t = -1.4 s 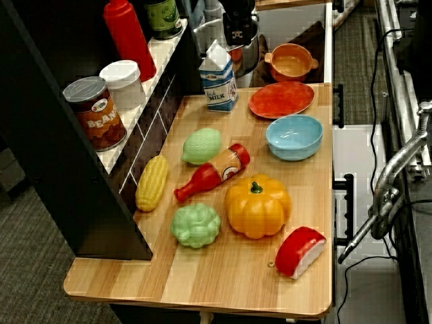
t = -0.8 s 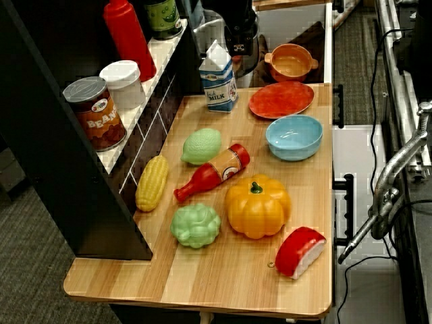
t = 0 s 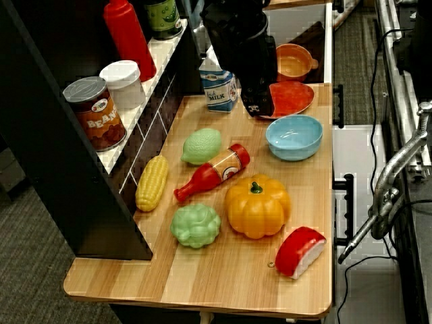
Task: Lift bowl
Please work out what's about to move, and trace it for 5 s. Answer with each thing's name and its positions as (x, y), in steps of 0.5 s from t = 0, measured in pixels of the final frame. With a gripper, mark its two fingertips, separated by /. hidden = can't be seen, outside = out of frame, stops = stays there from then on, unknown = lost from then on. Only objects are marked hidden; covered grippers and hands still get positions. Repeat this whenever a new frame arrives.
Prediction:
light blue bowl: (294, 137) (294, 137) (294, 137) (294, 137) (294, 137) (294, 137) (294, 138) (294, 138) (291, 122) (288, 101) (278, 77)
black robot gripper: (259, 115)/(265, 94) (275, 137)/(280, 112) (283, 151)/(288, 125) (279, 156)/(284, 130) (274, 161)/(280, 134) (272, 166)/(278, 139) (281, 171)/(286, 144) (289, 175)/(294, 149) (283, 162)/(289, 137) (274, 143)/(281, 121) (260, 121)/(268, 100)

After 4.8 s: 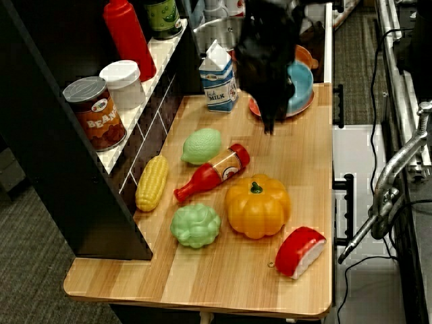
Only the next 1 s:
light blue bowl: (286, 88) (267, 60) (248, 31)
black robot gripper: (269, 132)/(276, 111) (247, 104)/(255, 84) (225, 75)/(233, 57)

